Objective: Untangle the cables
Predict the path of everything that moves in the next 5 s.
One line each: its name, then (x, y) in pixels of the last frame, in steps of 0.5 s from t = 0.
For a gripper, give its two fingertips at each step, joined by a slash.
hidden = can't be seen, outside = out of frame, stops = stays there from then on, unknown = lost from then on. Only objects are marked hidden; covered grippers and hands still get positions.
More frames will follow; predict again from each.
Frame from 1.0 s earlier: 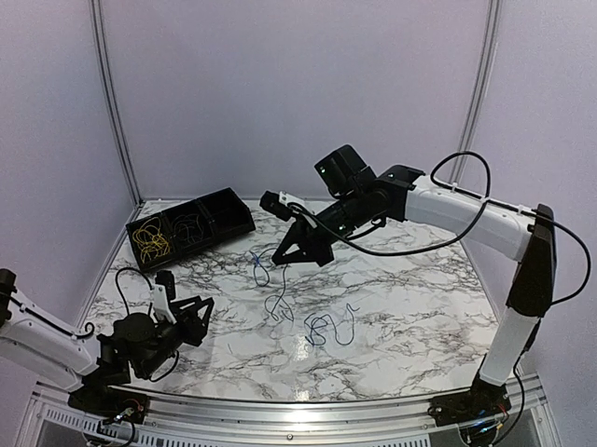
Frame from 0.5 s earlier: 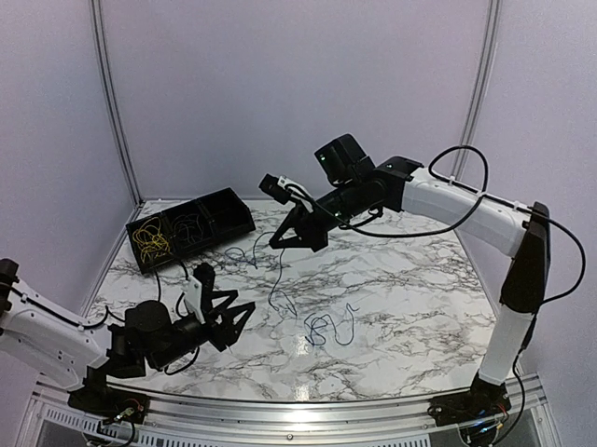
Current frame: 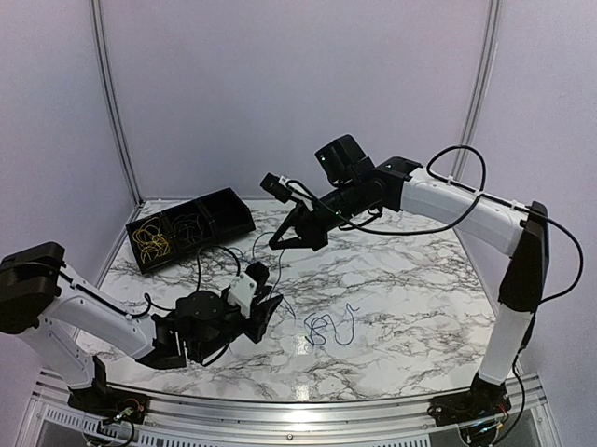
blue cable: (266, 273) (268, 261) (255, 209) (243, 179) (217, 187) (220, 204) (223, 214) (224, 216) hidden (224, 216) (224, 216)
robot's left gripper: (271, 290)/(281, 297) (266, 260)/(266, 260) (250, 193)/(250, 193) (235, 158)/(235, 158) (215, 166)/(215, 166) (224, 188)/(224, 188) (222, 208)/(222, 208) (207, 198)/(223, 195) (236, 233)/(254, 240) (255, 289)/(272, 301) (273, 302)/(290, 312)
robot's right gripper: (272, 245)/(272, 245) (291, 246)/(295, 242) (347, 244)/(352, 234) (355, 261)/(358, 249) (356, 255)/(360, 242) (357, 256)/(360, 243) (356, 259)/(359, 246) (355, 262)/(358, 250) (340, 301)/(339, 282) (331, 321)/(334, 306) (330, 322)/(330, 322)

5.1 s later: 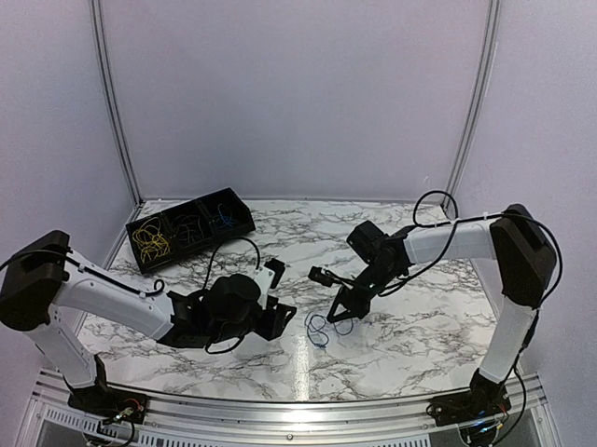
blue cable: (325, 328) (326, 310) (322, 277) (339, 237) (336, 262) (322, 279) (306, 280) (280, 225) (246, 191) (237, 198) (230, 209)
robot's left gripper: (277, 302)/(295, 311) (307, 300)/(319, 304) (293, 294)/(300, 295) (278, 301)/(285, 302) (244, 291)/(260, 294) (290, 245)/(305, 258) (317, 265)/(317, 265) (272, 192)/(272, 192) (239, 166)/(239, 166) (219, 180)/(219, 180) (216, 194)/(216, 194)
robot's right gripper: (329, 320)/(329, 320) (328, 304)/(328, 304) (340, 264)/(340, 264) (383, 188)/(383, 187) (357, 218)/(357, 218) (337, 247)/(337, 246) (330, 256)/(330, 255) (364, 268)/(367, 252) (378, 271)/(384, 255) (376, 274)/(382, 258) (375, 278)/(380, 263)

